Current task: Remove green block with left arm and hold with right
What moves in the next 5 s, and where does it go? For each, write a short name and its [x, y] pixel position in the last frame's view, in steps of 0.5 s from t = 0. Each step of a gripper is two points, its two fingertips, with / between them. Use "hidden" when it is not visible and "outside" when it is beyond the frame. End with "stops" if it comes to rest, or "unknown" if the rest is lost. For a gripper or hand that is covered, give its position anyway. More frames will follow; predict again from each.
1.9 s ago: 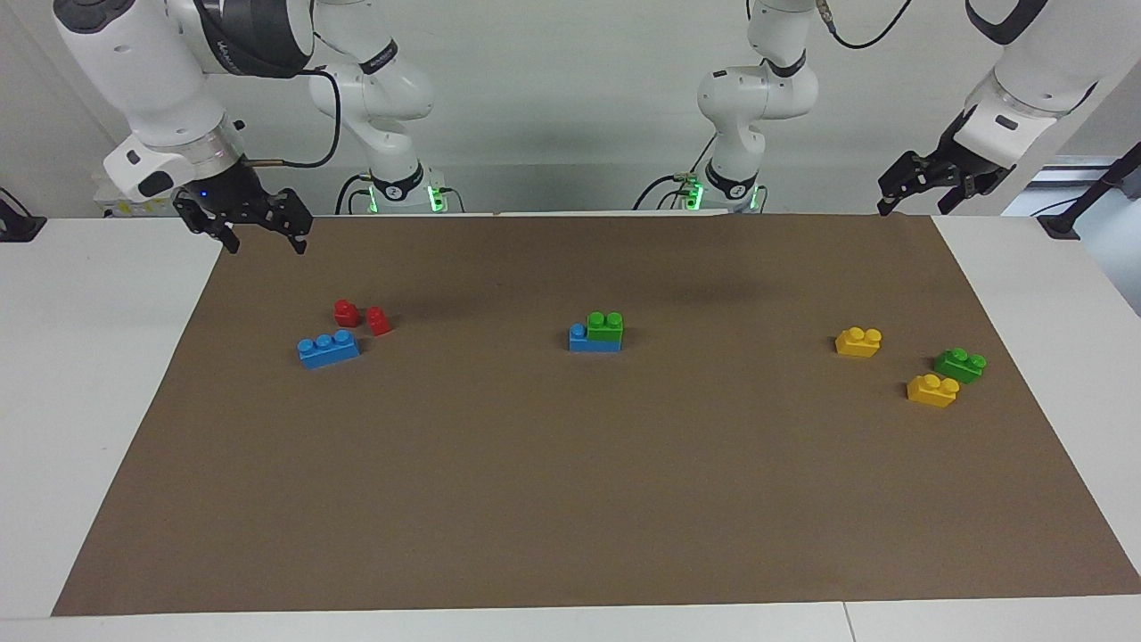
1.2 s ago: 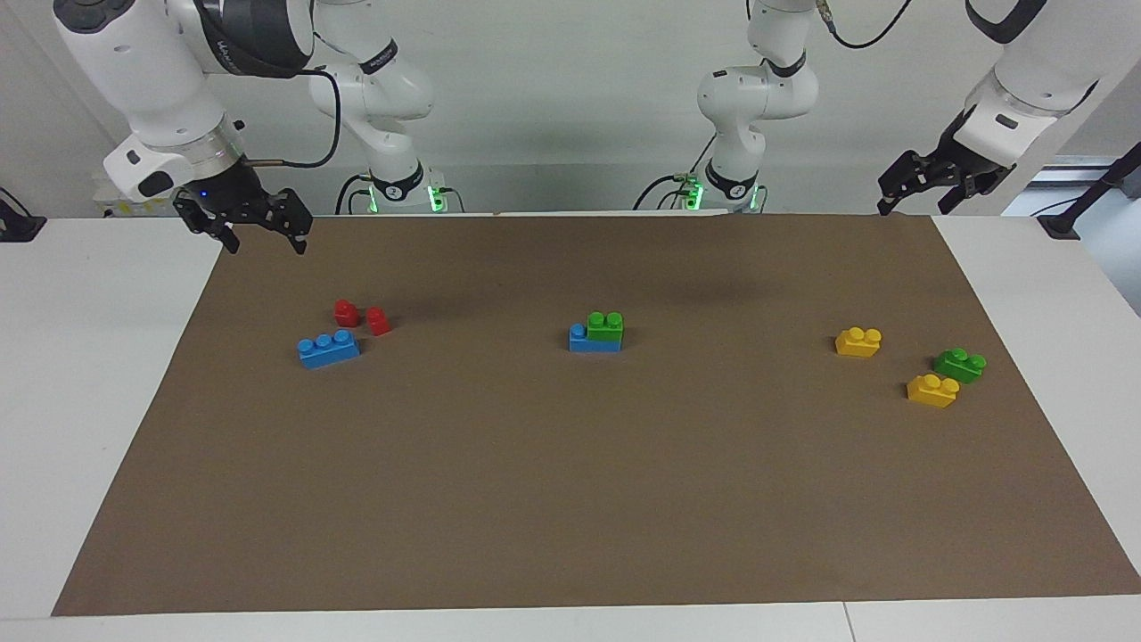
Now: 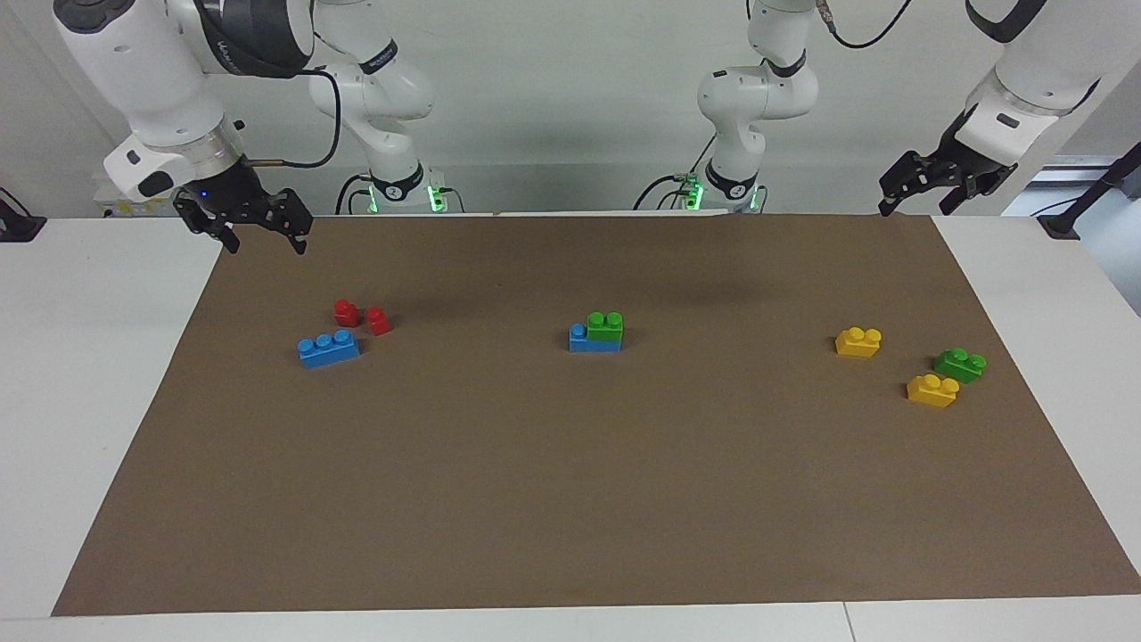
robot's left gripper: [888, 211]/[945, 208] [898, 218]/[956, 215] [909, 226]/[966, 222] [923, 230]/[979, 225] [919, 229]/[979, 227] [908, 228]/[971, 229] [894, 228]/[958, 231] [866, 229]/[931, 236] [845, 209]/[911, 218] [884, 205]/[950, 209] [854, 197]/[918, 203]
robot's right gripper: [237, 248]/[300, 249] [236, 248]/[298, 249] [236, 248]/[298, 249] [236, 248]/[298, 249] [235, 249]/[298, 251] [274, 250]/[321, 272] [394, 270]/[404, 310] [496, 293]/[494, 336] [536, 302]/[536, 345] [556, 311]/[556, 353] [573, 318]/[574, 359]

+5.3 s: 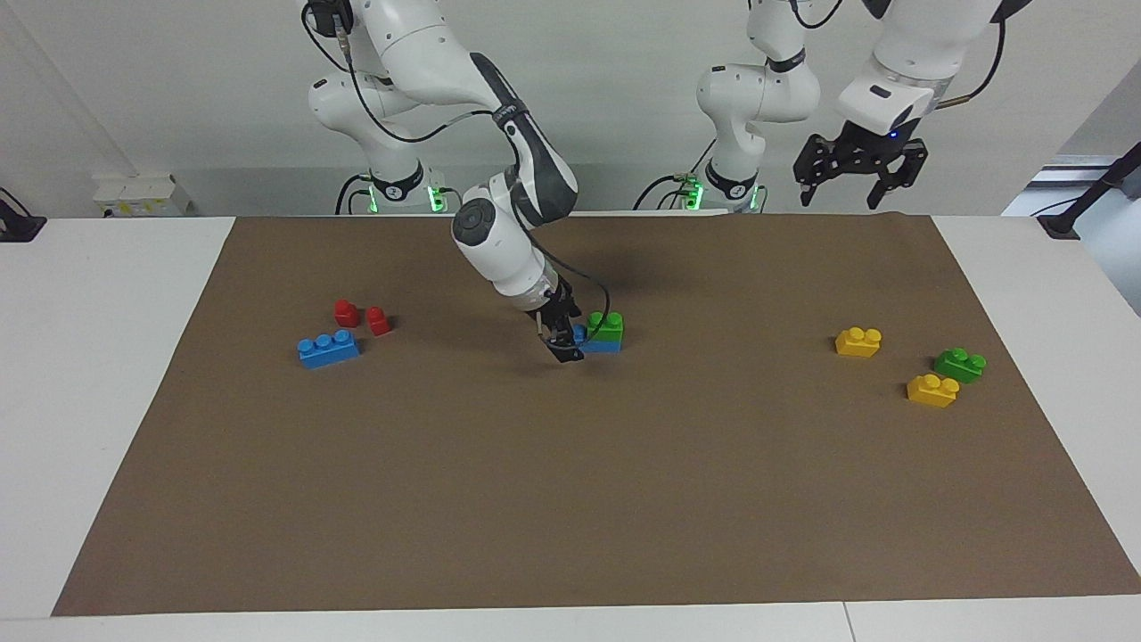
green block: [604, 326] [604, 326] [604, 329] [604, 334] [603, 335] [603, 335] [603, 335] [602, 337] [601, 339] [602, 335] [631, 325]
robot's left gripper: [811, 202]/[873, 204] [747, 221]/[800, 217] [722, 264]/[753, 241] [694, 300]/[708, 268] [673, 338]/[674, 301] [641, 347]/[634, 308] [629, 355]/[617, 317] [621, 359]/[610, 323] [617, 351]/[613, 337] [617, 351]/[613, 337] [642, 335]/[636, 321]
robot's right gripper: [577, 318]/[579, 357] [581, 330]/[583, 363] [580, 344]/[580, 358] stops

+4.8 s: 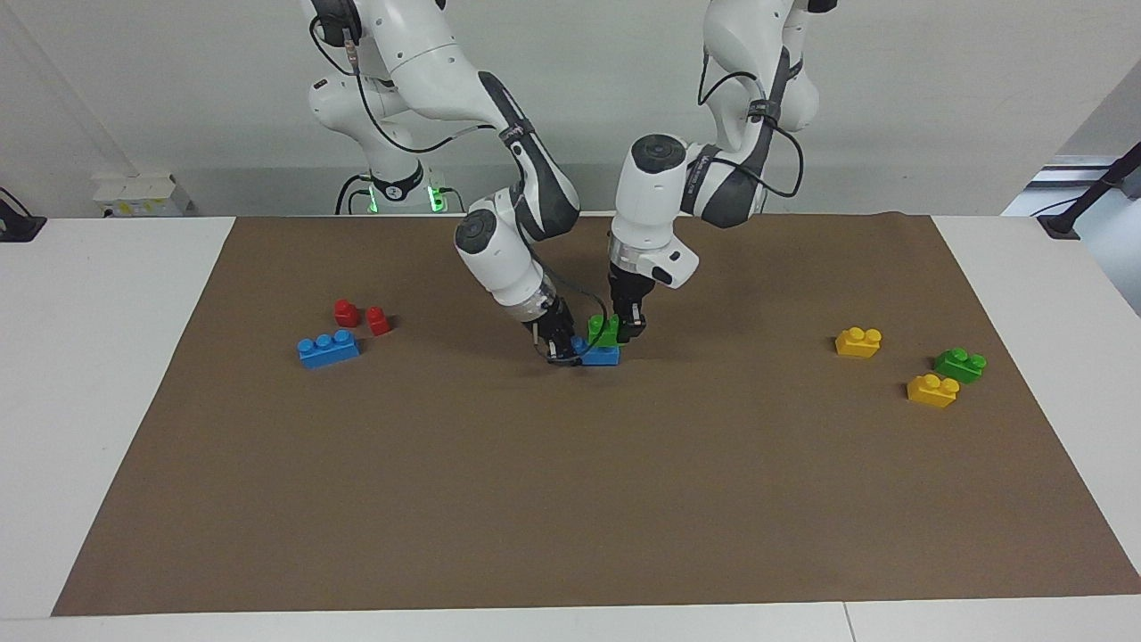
green block: [604, 330] [665, 319] [755, 336] [813, 356] [834, 381] [832, 390] stops
long blue block: [592, 353] [565, 355] [437, 363] [368, 374] [367, 387] stops
robot's left gripper: [622, 343]/[618, 329] [684, 333]/[679, 318] [780, 351]/[780, 336] [839, 379]/[840, 365] [851, 398]/[854, 384] [846, 411]/[850, 397] [845, 421]/[857, 393] [880, 411]/[902, 378] [901, 342]/[953, 323] [899, 226]/[963, 220] [880, 185]/[944, 185]
robot's right gripper: [577, 349]/[578, 364] [548, 353]/[550, 369] [379, 370]/[381, 386] [352, 379]/[352, 394] [355, 389]/[355, 404] [349, 378]/[350, 414] [318, 347]/[328, 388] [246, 282]/[296, 299] [234, 249]/[300, 248] [236, 252]/[302, 251] [247, 252]/[313, 250]

